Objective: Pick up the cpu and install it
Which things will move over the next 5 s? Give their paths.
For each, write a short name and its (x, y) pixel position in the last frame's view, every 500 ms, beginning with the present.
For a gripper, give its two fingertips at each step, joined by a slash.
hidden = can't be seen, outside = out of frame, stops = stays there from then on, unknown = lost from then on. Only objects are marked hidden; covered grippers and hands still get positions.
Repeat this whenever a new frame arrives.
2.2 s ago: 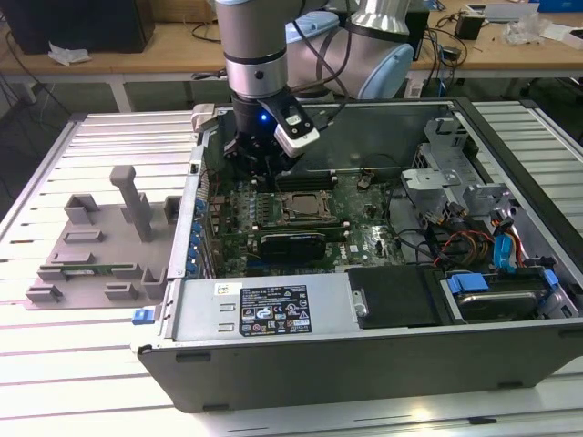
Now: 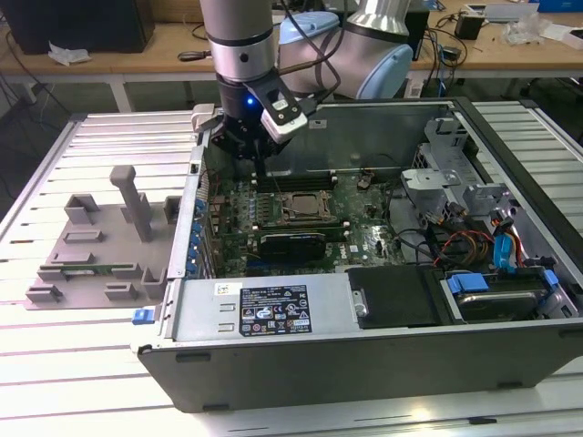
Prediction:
metal CPU socket lever: (278, 185) (278, 185) (278, 185) (278, 185) (279, 184) (284, 183) (296, 184) stops
gripper: (262, 173)/(261, 173) (262, 168)/(261, 168) (262, 167)/(262, 168) (262, 169)/(262, 169) (266, 170)/(266, 170) (275, 171)/(275, 171) (282, 172)/(282, 172) (283, 172)/(283, 172) (285, 172)/(284, 172) (290, 173)/(290, 173) (297, 174)/(296, 174)

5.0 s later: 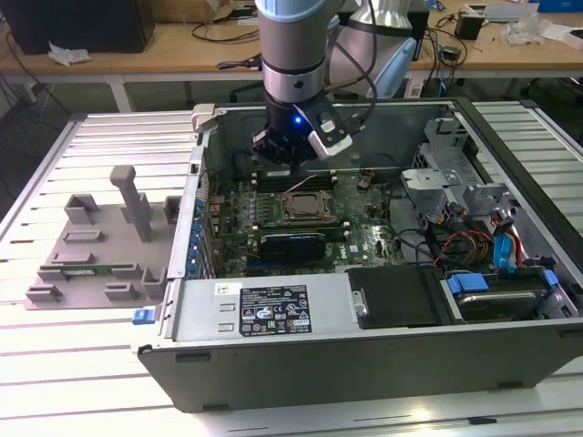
gripper: (297, 174)/(296, 174) (301, 178)/(301, 178) (303, 182)/(303, 183) stops

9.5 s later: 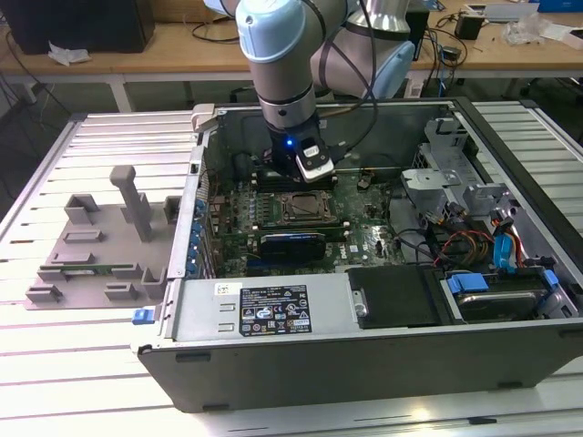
gripper: (308, 189)/(307, 189) (309, 189)/(308, 189) (309, 189)/(309, 189) (310, 190)/(310, 190) (311, 190)/(311, 190) (311, 189)/(311, 189) (312, 186)/(311, 186) (312, 190)/(312, 190) (312, 197)/(312, 197) (311, 201)/(311, 201) (310, 205)/(309, 205)

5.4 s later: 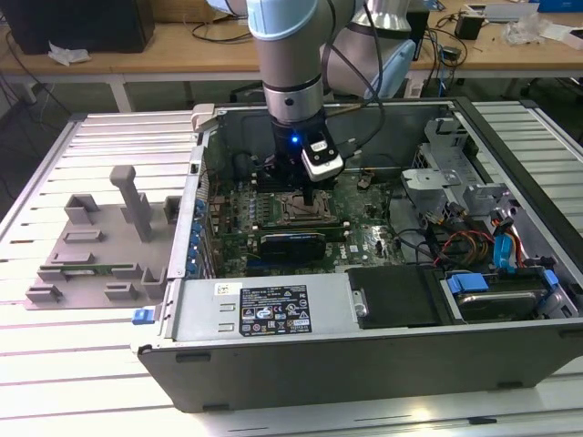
gripper: (310, 201)/(310, 201) (311, 191)/(311, 191) (309, 193)/(309, 193) (303, 194)/(303, 194) (303, 194)/(303, 194) (303, 194)/(303, 194) (303, 192)/(303, 192) (304, 192)/(304, 192) (305, 194)/(304, 194) (305, 196)/(304, 196) (305, 200)/(305, 200)

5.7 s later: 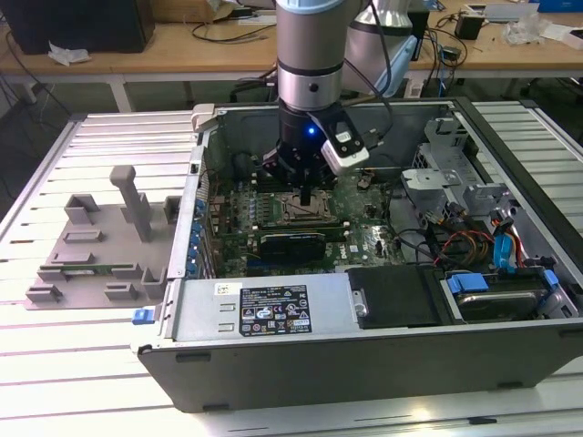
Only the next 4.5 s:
gripper: (306, 204)/(305, 204) (306, 206)/(305, 206) (306, 209)/(305, 209) (305, 211)/(304, 211) (301, 216)/(300, 216) (299, 219)/(299, 219) stops

